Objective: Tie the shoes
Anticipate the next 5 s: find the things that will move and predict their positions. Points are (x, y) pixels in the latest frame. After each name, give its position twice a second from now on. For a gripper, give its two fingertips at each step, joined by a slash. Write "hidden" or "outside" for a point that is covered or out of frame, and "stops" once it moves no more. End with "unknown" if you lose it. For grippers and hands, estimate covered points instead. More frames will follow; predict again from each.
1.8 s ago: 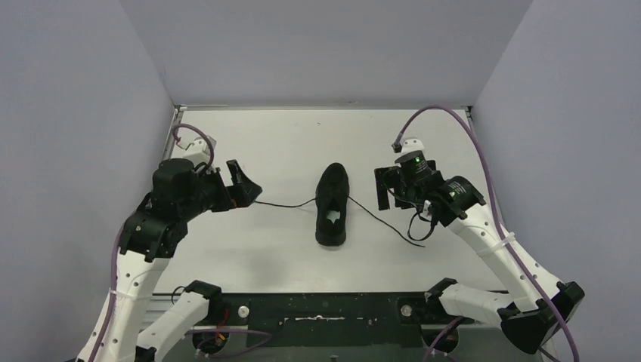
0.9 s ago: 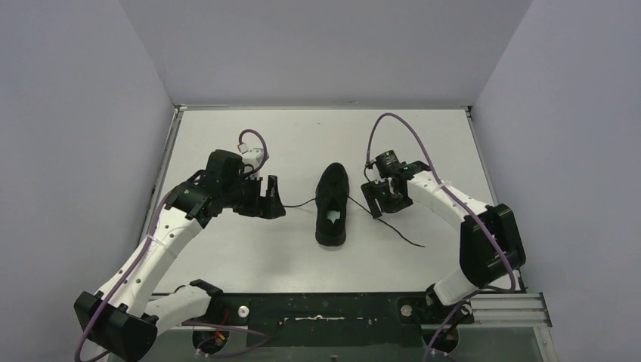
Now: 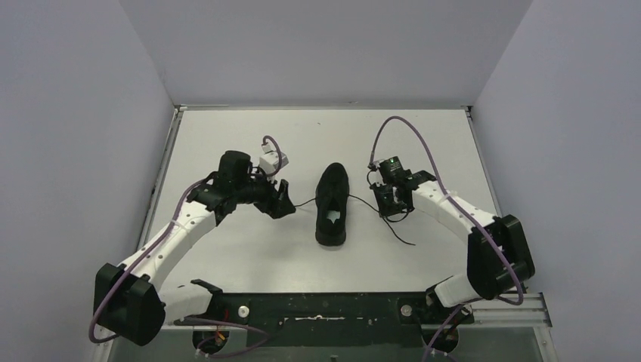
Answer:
robot's left gripper: (283, 199)/(295, 209) (306, 196)/(314, 206) (307, 201)/(310, 204) (309, 196)/(310, 198) (310, 195)/(312, 196) (328, 183)/(329, 185) (328, 183)/(330, 187) (319, 190)/(320, 191) (335, 183)/(335, 184) (339, 185)/(340, 188) (341, 185)/(342, 190)
robot's right gripper: (381, 216)/(383, 215) (378, 213)/(380, 212) (376, 205)/(378, 204) (355, 188)/(357, 189) (338, 150)/(339, 151) (337, 160)/(339, 160) (338, 153)/(339, 154) stops

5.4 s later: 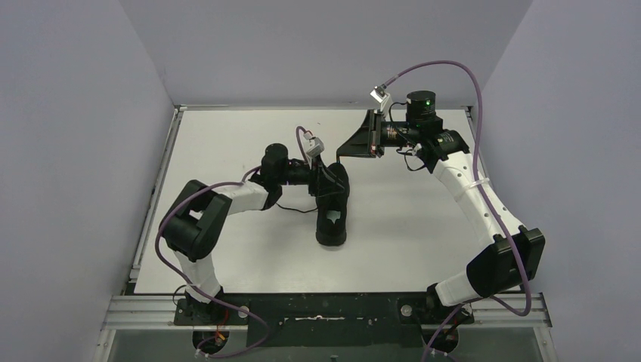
robot's left gripper: (343, 184)/(345, 188) (342, 183)/(343, 184) (340, 182)/(340, 183) (336, 181)/(337, 181) stops
robot's right gripper: (337, 151)/(338, 152) (337, 151)/(337, 151) (336, 129)/(337, 130) (312, 136)/(314, 137) (341, 153)/(359, 159) (323, 193)/(335, 188) (309, 199)/(319, 191) (306, 195)/(314, 190) (322, 193)/(323, 193) (341, 190)/(343, 189) (349, 173)/(351, 171)

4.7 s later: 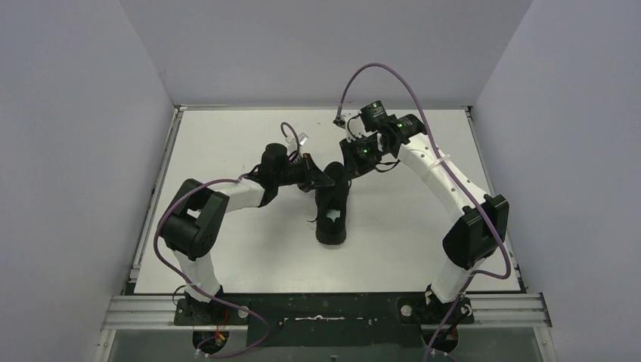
robot's left gripper: (333, 182)/(334, 182) (332, 182)/(333, 181) (304, 176)/(316, 182) (321, 169)/(324, 181) (333, 184)/(332, 189) (327, 182)/(327, 183) (336, 184)/(336, 185) stops
robot's right gripper: (344, 180)/(346, 179) (348, 166)/(350, 164) (347, 168)/(348, 166) (348, 173)/(350, 171) (345, 169)/(347, 167) (340, 174)/(342, 172) (343, 167)/(345, 165) (344, 166)/(346, 165) (343, 164)/(344, 163) (344, 164)/(346, 163) (347, 175)/(361, 173)

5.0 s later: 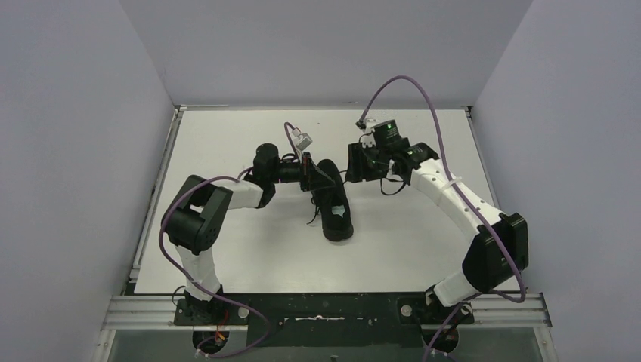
robot's right gripper: (346, 179)/(359, 176) (331, 190)/(343, 189) (338, 194)/(341, 194) (364, 153)/(367, 152) (332, 158)/(334, 158) (333, 183)/(334, 184) (327, 186)/(328, 187) (327, 188)/(328, 189) (330, 188)/(332, 190) (339, 188)/(344, 190) (330, 190)/(331, 179)

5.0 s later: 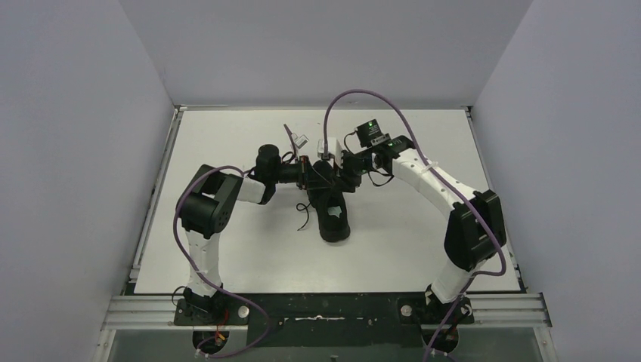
robot's left gripper: (331, 185)/(331, 185) (332, 184)/(332, 185) (332, 185)/(332, 185) (332, 187)/(332, 187) (334, 191)/(334, 191) (336, 191)/(336, 191) (336, 191)/(337, 191) (337, 190)/(337, 190) (337, 190)/(337, 190) (331, 187)/(334, 188) (310, 195)/(319, 199)
robot's right gripper: (331, 191)/(332, 180) (333, 200)/(331, 186) (330, 201)/(327, 189) (329, 199)/(329, 196) (333, 205)/(333, 200) (340, 223)/(339, 213) (341, 212)/(343, 197) (320, 223)/(327, 200) (332, 207)/(333, 205) (348, 202)/(350, 200) (361, 198)/(364, 197)

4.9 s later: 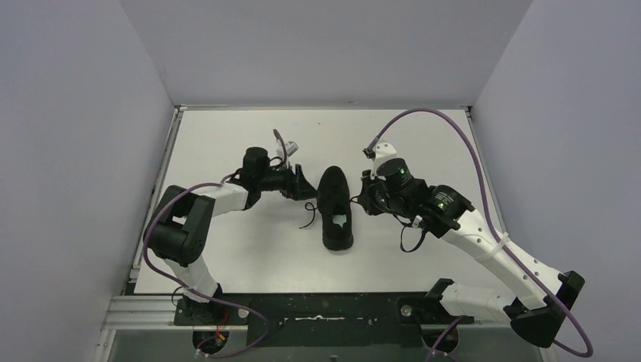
robot's left gripper: (311, 190)/(320, 194) (310, 214)/(319, 219) (276, 207)/(277, 208) (236, 217)/(238, 217) (228, 227)/(229, 227) (229, 232)/(243, 226) (294, 199)/(306, 207) (317, 205)/(322, 211) (322, 210)/(323, 211) (325, 181)/(325, 182) (333, 191)/(333, 192)
robot's right gripper: (360, 199)/(362, 198) (365, 196)/(367, 195) (410, 188)/(412, 188) (417, 194)/(420, 194) (420, 204)/(423, 205) (417, 205)/(419, 205) (407, 202)/(410, 202) (407, 200)/(409, 200) (407, 200)/(409, 200) (401, 181)/(403, 182) (323, 142)/(325, 143)

